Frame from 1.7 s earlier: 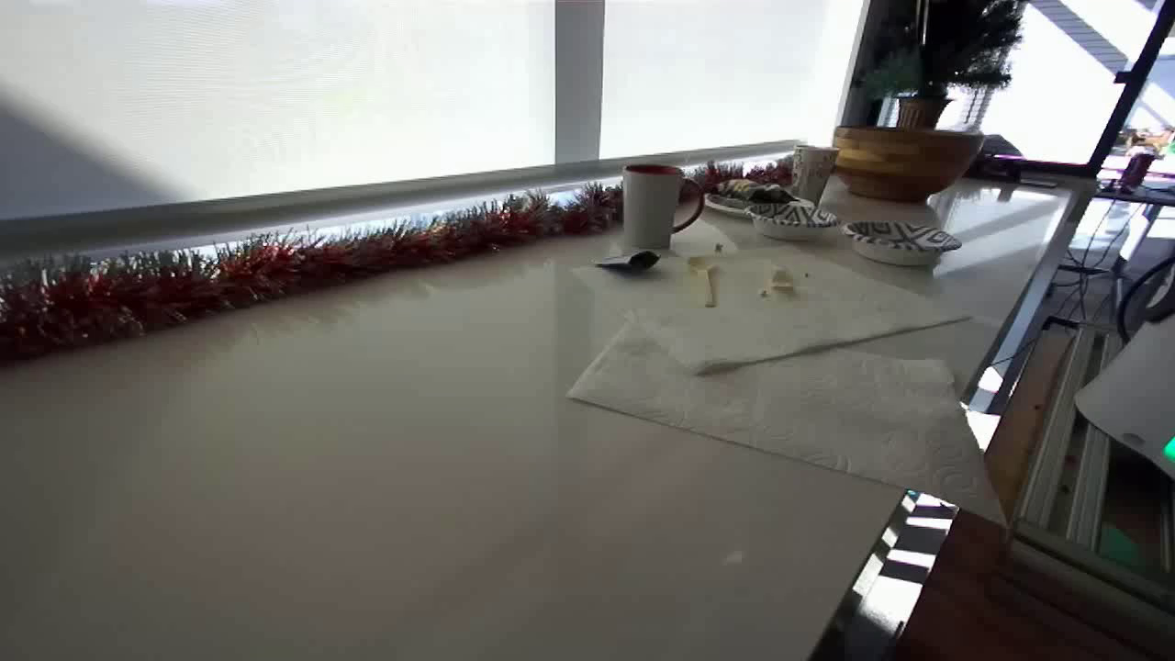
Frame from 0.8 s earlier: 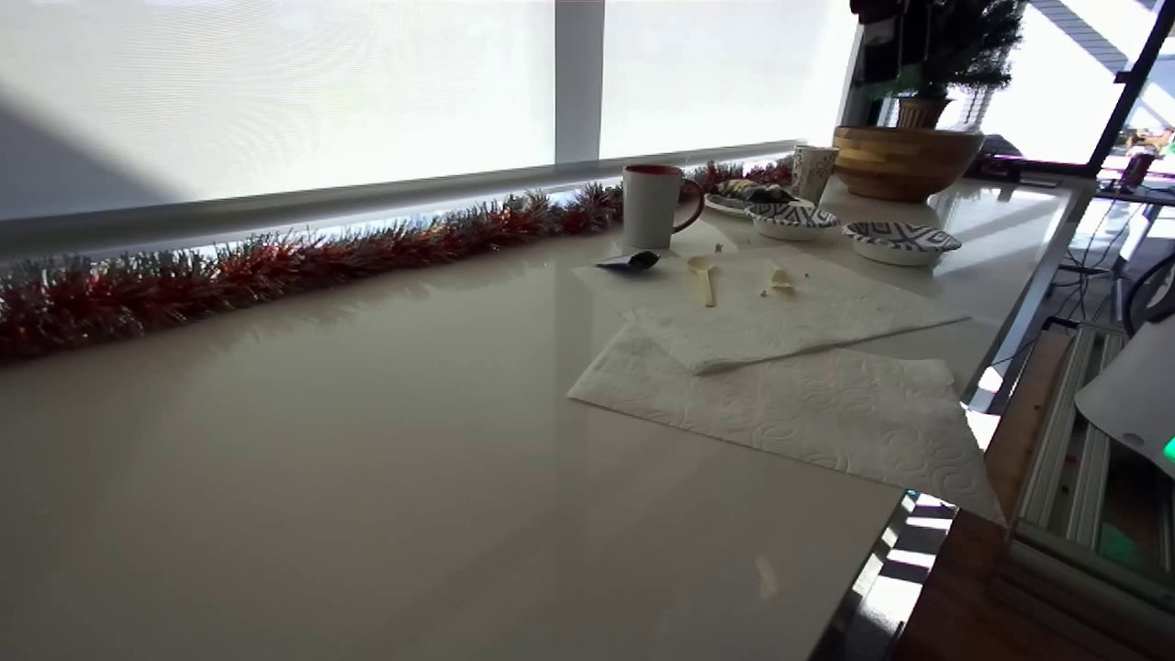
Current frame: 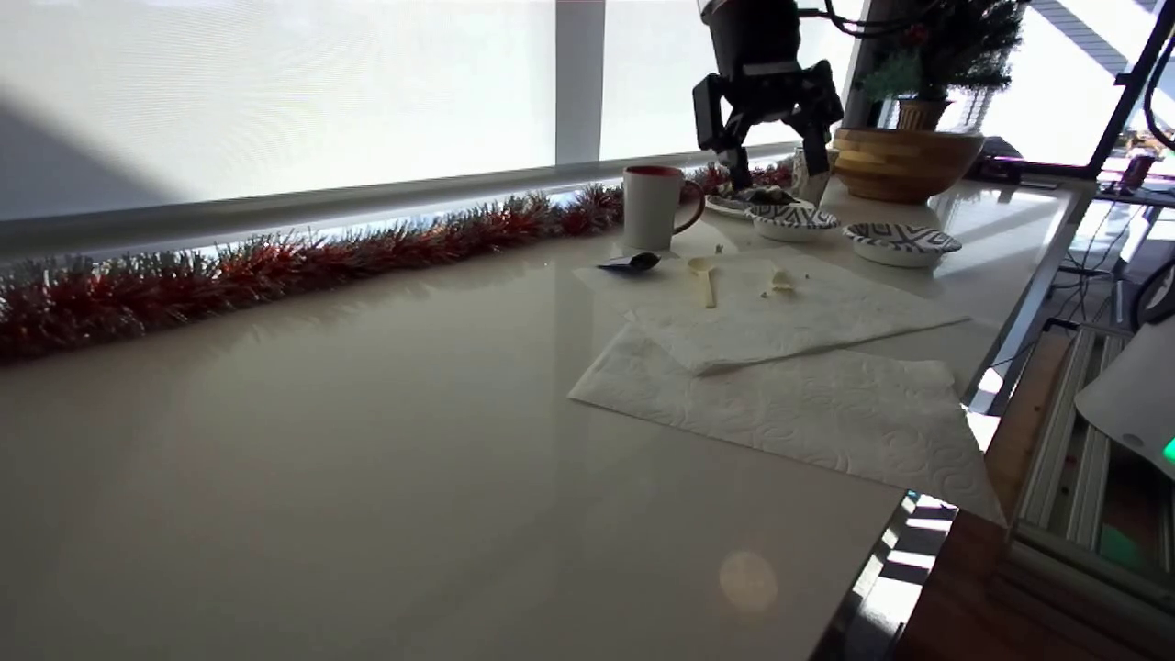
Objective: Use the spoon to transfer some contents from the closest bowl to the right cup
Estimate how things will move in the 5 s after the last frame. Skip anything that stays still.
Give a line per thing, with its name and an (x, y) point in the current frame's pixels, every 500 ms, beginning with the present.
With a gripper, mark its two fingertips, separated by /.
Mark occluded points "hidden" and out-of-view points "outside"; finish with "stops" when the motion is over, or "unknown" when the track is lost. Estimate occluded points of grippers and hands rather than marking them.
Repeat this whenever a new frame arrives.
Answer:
cream plastic spoon: (705, 277) (705, 277) (705, 277) (705, 277) (705, 277) (705, 277) (705, 277) (705, 277) (704, 279) (697, 259) (707, 224)
gripper: (817, 172)/(747, 188) (778, 206)/(695, 207) (765, 211)/(680, 209) (758, 213)/(676, 209) (754, 246)/(678, 240) (738, 270)/(678, 263) (725, 276)/(686, 272) (719, 276)/(690, 272) (712, 282)/(695, 280) (702, 270)/(692, 268) (703, 221)/(693, 219)

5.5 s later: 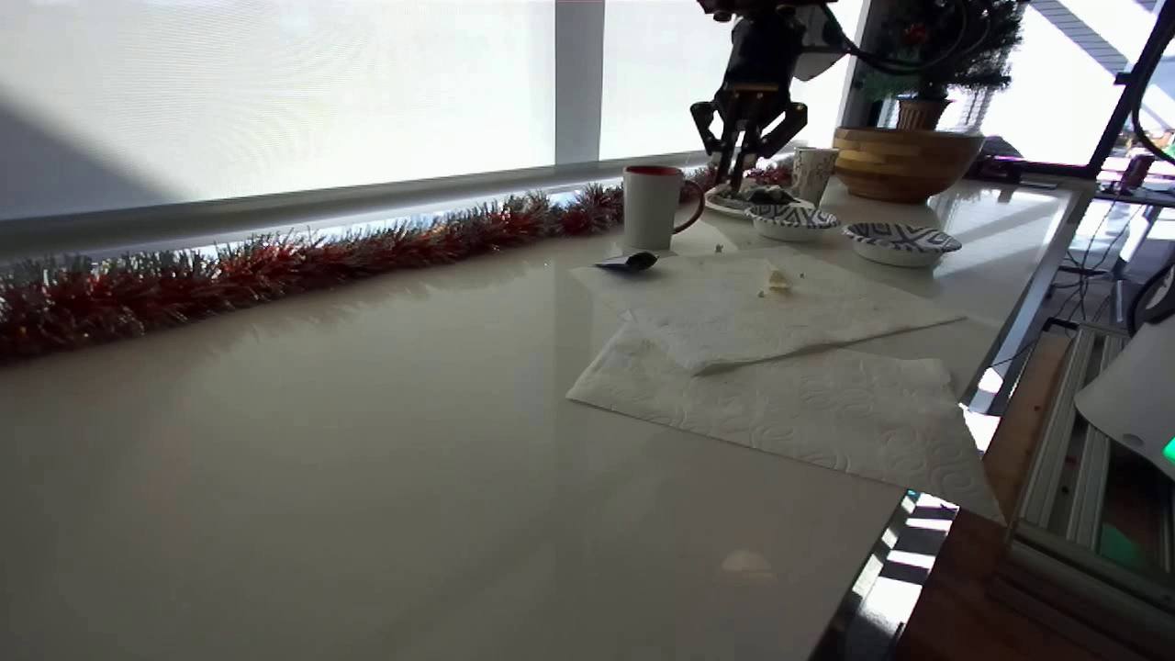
cream plastic spoon: (727, 182) (736, 171) (723, 178) (712, 201) (704, 229) (708, 256) (712, 275) stops
gripper: (735, 189)/(724, 188) (748, 166)/(737, 166) (733, 186)/(723, 185) (722, 214)/(716, 212) (709, 236)/(702, 235) (713, 265)/(706, 263) (729, 250)/(692, 241) (753, 215)/(688, 206) (756, 128)/(686, 121) (761, 120)/(690, 115) (793, 156)/(724, 148)

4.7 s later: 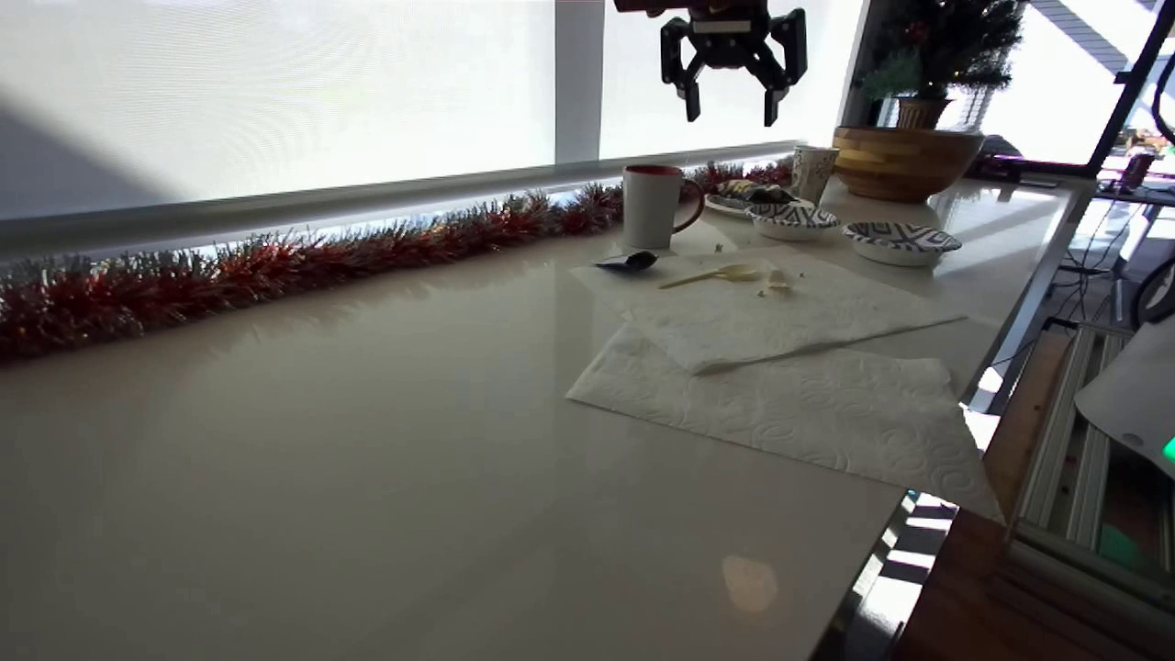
cream plastic spoon: (712, 275) (712, 275) (712, 275) (712, 275) (712, 275) (712, 275) (712, 275) (706, 272) (715, 257) (746, 242) (781, 213)
white paper towel: (797, 402) (797, 402) (797, 402) (797, 402) (797, 402) (797, 402) (797, 402) (761, 385) stops
gripper: (766, 121)/(696, 116) (797, 179)/(730, 168) (773, 221)/(710, 201) (765, 225)/(706, 204) (756, 255)/(701, 233) (732, 270)/(700, 254) (714, 281)/(684, 265) (698, 277)/(686, 270) (703, 266)/(696, 262) (744, 247)/(736, 245) (791, 189)/(782, 189)

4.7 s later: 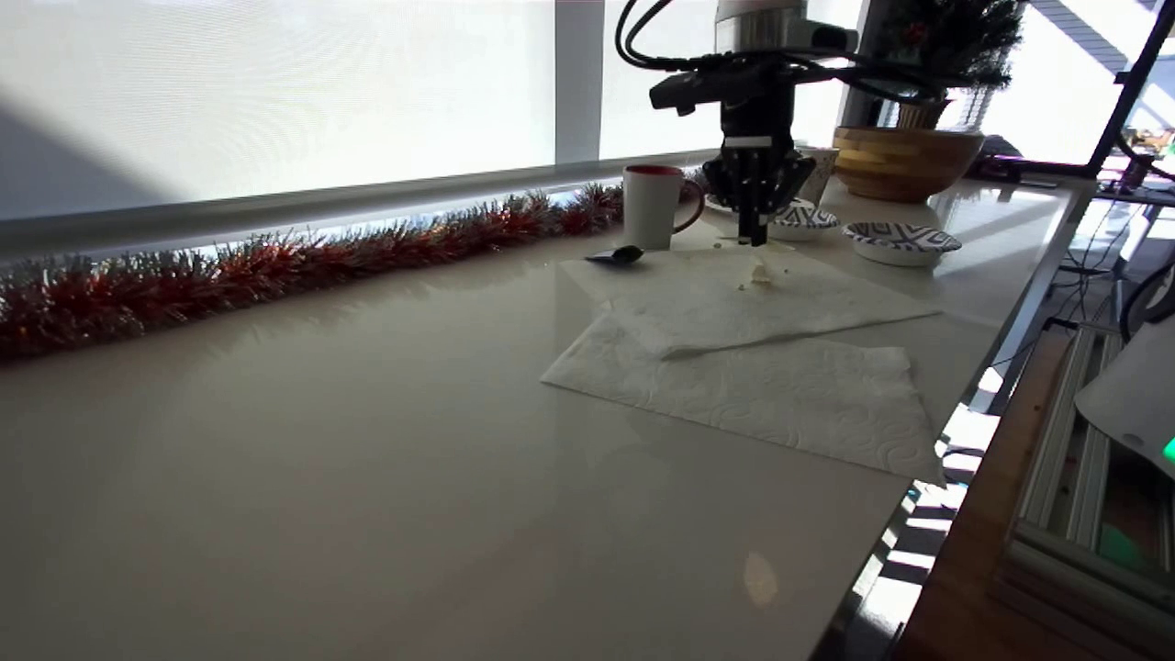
cream plastic spoon: (758, 237) (793, 202) (827, 166) (863, 167) (900, 173) (903, 197) (900, 202) (906, 213) (920, 217) (916, 217) (910, 219)
gripper: (756, 242)/(747, 241) (821, 167)/(811, 167) (835, 162)/(824, 162) (872, 158)/(860, 159) (907, 167)/(895, 169) (911, 191)/(900, 193) (909, 197)/(898, 199) (916, 212)/(905, 213) (933, 215)/(921, 216) (927, 216)/(916, 216) (920, 219)/(910, 218)

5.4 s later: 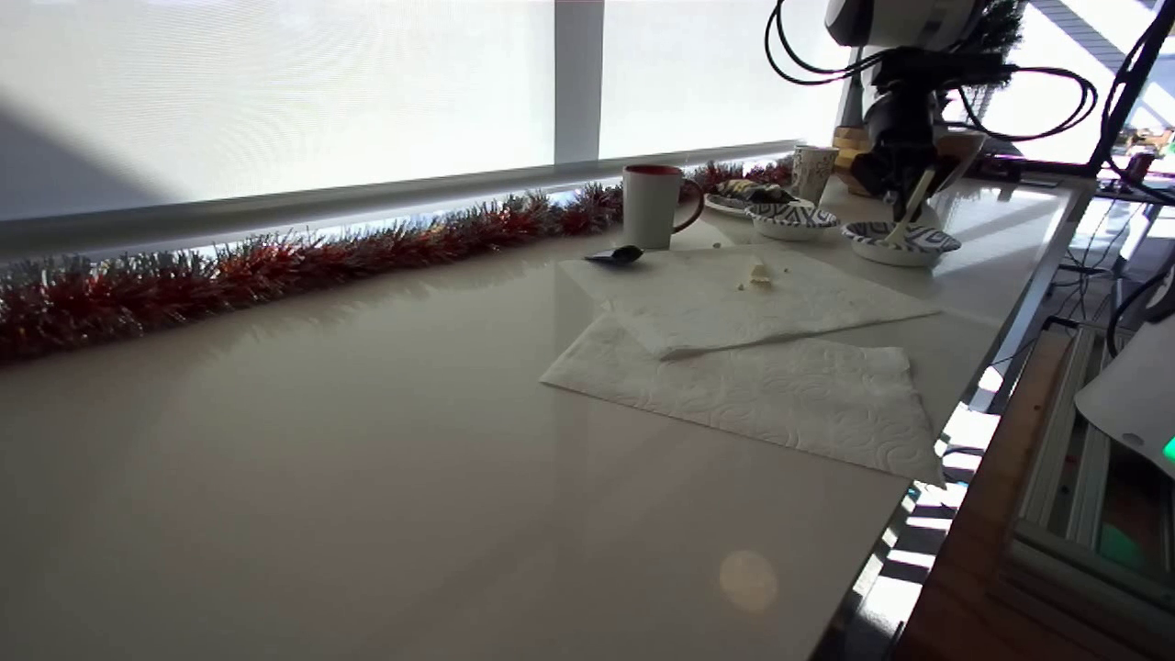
gripper: (917, 219)/(906, 219) (903, 220)/(893, 219) (896, 222)/(886, 222) (888, 223)/(879, 223) (889, 220)/(879, 220) (891, 220)/(881, 220) (898, 219)/(888, 219) (896, 219)/(887, 219) (902, 220)/(893, 220) (909, 219)/(899, 220) (914, 205)/(905, 205)

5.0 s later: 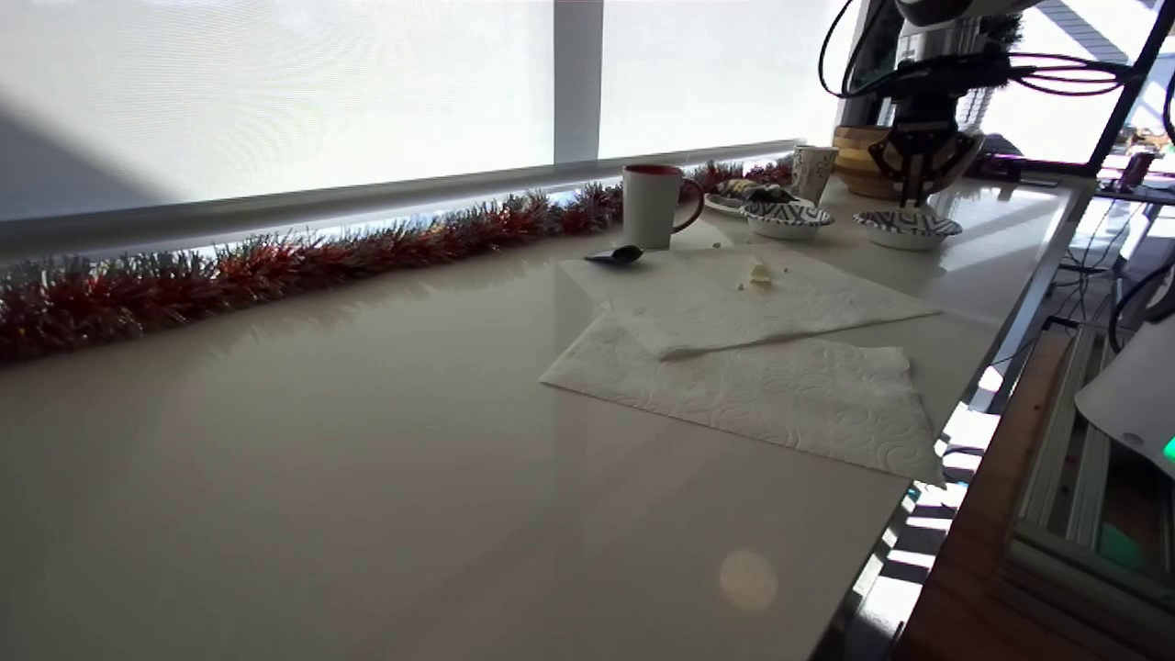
cream plastic spoon: (909, 206) (900, 182) (887, 162) (873, 143) (854, 134) (847, 129) (842, 127) (837, 126) (835, 123) stops
gripper: (914, 205)/(905, 205) (906, 182)/(897, 182) (882, 148)/(873, 148) (879, 142)/(870, 142) (852, 131)/(845, 131) (852, 125)/(845, 126) (850, 125)/(844, 127) (848, 123)/(842, 126) (857, 116)/(851, 119) stops

